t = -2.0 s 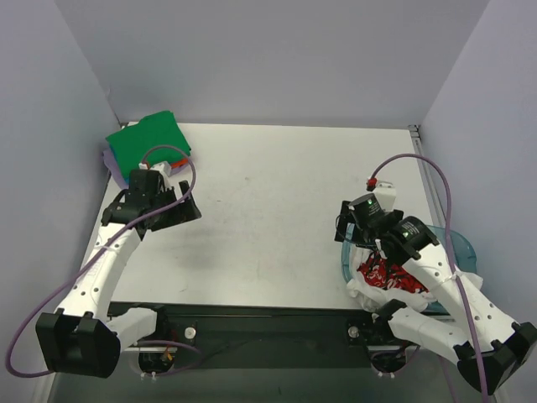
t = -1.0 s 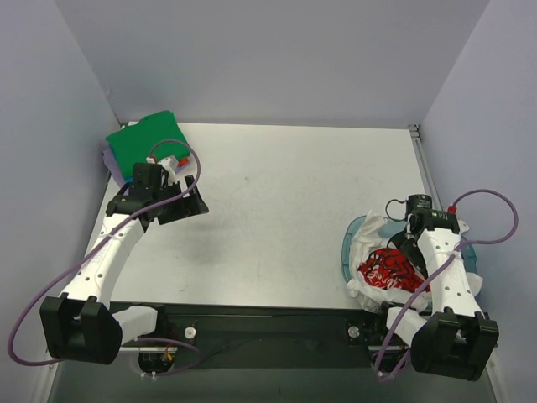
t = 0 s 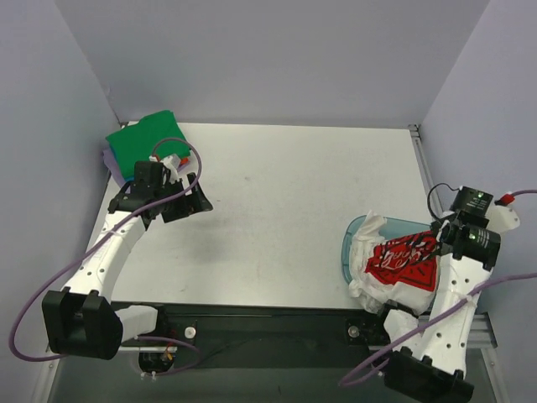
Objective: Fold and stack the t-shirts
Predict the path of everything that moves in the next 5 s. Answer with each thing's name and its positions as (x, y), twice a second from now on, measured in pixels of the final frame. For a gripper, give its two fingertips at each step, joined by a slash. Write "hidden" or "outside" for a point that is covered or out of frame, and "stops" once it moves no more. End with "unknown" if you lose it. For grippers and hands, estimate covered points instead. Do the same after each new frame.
white t-shirt with red Coca-Cola print: (395, 265) (365, 248) (277, 222) (236, 217) (236, 217) (236, 217) (241, 223) (248, 233) (253, 241) (251, 244) (250, 246)
robot's left gripper: (189, 214)/(211, 207) (191, 214)/(213, 206) (190, 215)/(212, 207) (181, 223)/(204, 214) (169, 249)/(189, 233) (172, 245)/(188, 229) (193, 239)/(194, 239) (191, 243)/(191, 243) (179, 249)/(186, 244) (174, 219)/(186, 211) (175, 208)/(188, 200)
robot's right gripper: (440, 233)/(442, 236) (369, 156)/(373, 158) (280, 118)/(288, 118) (291, 166)/(329, 169) (266, 209)/(297, 210) (261, 213)/(289, 215) (281, 216)/(285, 216) (300, 241)/(303, 241) (291, 242)/(312, 243) (270, 200)/(291, 200) (274, 196)/(293, 197)

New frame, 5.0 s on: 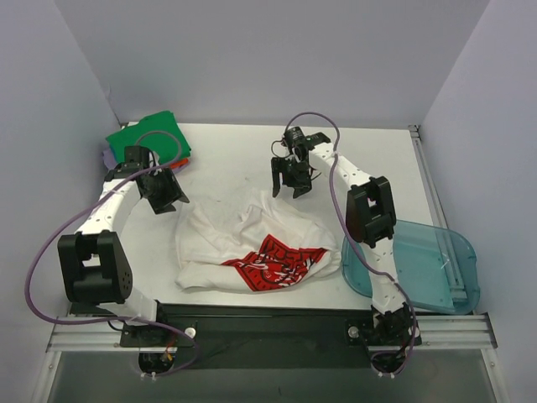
robot's left gripper: (175, 208)/(188, 200) (177, 212)/(189, 204) (176, 206)/(185, 201) (180, 202)/(186, 199) (182, 201)/(185, 200) (191, 203)/(191, 203) (145, 202)/(145, 202) (151, 222)/(151, 222) stops
robot's right gripper: (274, 196)/(293, 197) (280, 202)/(288, 202) (299, 217)/(301, 217) (303, 219)/(305, 219) (303, 219)/(305, 219) (303, 217)/(306, 218) (317, 223)/(321, 224) (317, 195)/(330, 198) (318, 209)/(326, 211) (317, 205)/(325, 207) (316, 203)/(322, 204)

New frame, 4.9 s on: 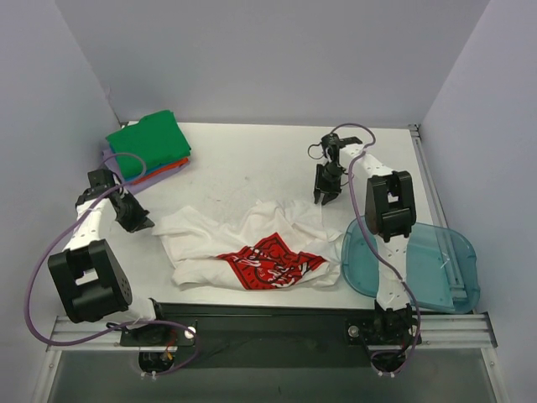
white t-shirt with red Coca-Cola print: (253, 249) (253, 244) (249, 198) (240, 154) (233, 160) (245, 161) (230, 127) (215, 162) (232, 206) (250, 230) (249, 230)
robot's left gripper: (152, 224)/(152, 224) (150, 209)/(150, 209) (112, 143)/(112, 143) (63, 71)/(63, 71) (49, 14)/(49, 14) (138, 46)/(138, 46) outside outside (160, 34)/(160, 33) (198, 136)/(211, 127) (193, 214)/(208, 205)
robot's right gripper: (316, 203)/(323, 204) (319, 193)/(321, 194) (346, 116)/(348, 117) (384, 99)/(387, 100) (404, 85)/(407, 86) (362, 100)/(365, 101) (384, 80)/(387, 80) (407, 65)/(411, 65) (358, 98)/(361, 99) (337, 144)/(360, 151) (293, 190)/(316, 193)

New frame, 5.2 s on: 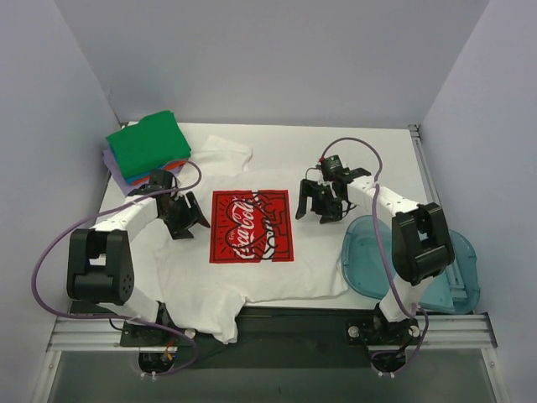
white t-shirt with red Coca-Cola print: (249, 231) (248, 229) (246, 219) (245, 210) (245, 208) (245, 208) (244, 202) (246, 192) stops
robot's left gripper: (193, 236)/(209, 226) (194, 231)/(208, 221) (194, 202)/(209, 193) (200, 185)/(216, 179) (189, 206)/(207, 199) (181, 234)/(198, 226) (181, 218)/(198, 209) (184, 194)/(201, 187) (154, 195)/(170, 188) (154, 254)/(163, 248) (154, 264)/(163, 258)
robot's right gripper: (297, 217)/(320, 221) (295, 222)/(318, 227) (294, 202)/(316, 209) (293, 190)/(314, 198) (287, 207)/(310, 212) (288, 229)/(311, 233) (285, 219)/(308, 224) (283, 201)/(305, 208) (281, 199)/(303, 205) (285, 199)/(307, 206) (288, 204)/(310, 211)

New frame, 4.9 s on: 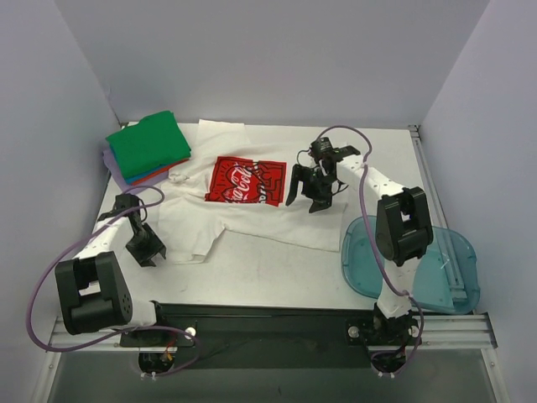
white t-shirt with red Coca-Cola print: (248, 191) (248, 191) (248, 191) (248, 191) (246, 193) (246, 196) (246, 198) (246, 199) (247, 200) (247, 200) (249, 207)
robot's left gripper: (155, 264)/(163, 257) (153, 260)/(160, 255) (155, 258)/(159, 256) (162, 252)/(162, 252) (137, 243)/(137, 243) (135, 245)/(135, 245) (128, 236)/(128, 236) (126, 234)/(126, 234) (127, 235)/(127, 235) (132, 236)/(132, 236) (145, 237)/(145, 237)
robot's right gripper: (287, 204)/(310, 211) (289, 205)/(311, 212) (291, 206)/(314, 213) (293, 213)/(316, 220) (291, 233)/(315, 238) (286, 247)/(310, 249) (281, 267)/(306, 265) (309, 272)/(326, 272) (315, 274)/(329, 275) (318, 277)/(322, 277) (321, 290)/(325, 290)

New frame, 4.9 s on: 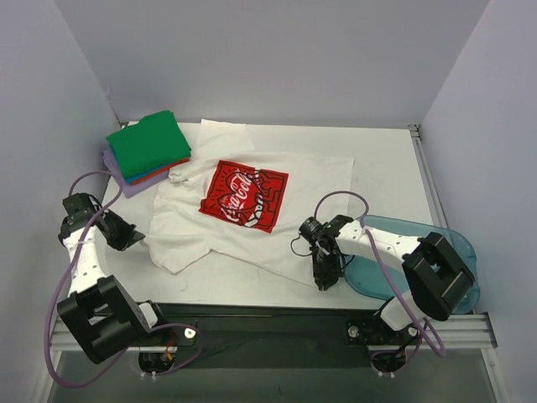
white t-shirt with red Coca-Cola print: (249, 206) (251, 213) (253, 216) (256, 212) (256, 206) (255, 200) stops
robot's left gripper: (143, 236)/(143, 236) (153, 243)/(153, 243) (168, 242)/(168, 242) (173, 206)/(173, 206) (172, 175)/(172, 175) (179, 152)/(179, 152) (191, 146)/(191, 146) (201, 142)/(203, 139) (184, 169)/(193, 159) (157, 216)/(167, 207) (154, 224)/(164, 216)
robot's right gripper: (320, 288)/(324, 288) (327, 299)/(331, 299) (334, 295)/(338, 295) (333, 271)/(337, 271) (336, 244)/(340, 245) (340, 235)/(344, 236) (342, 229)/(346, 230) (342, 224)/(348, 226) (323, 202)/(341, 207) (292, 225)/(309, 228) (292, 231)/(310, 233)

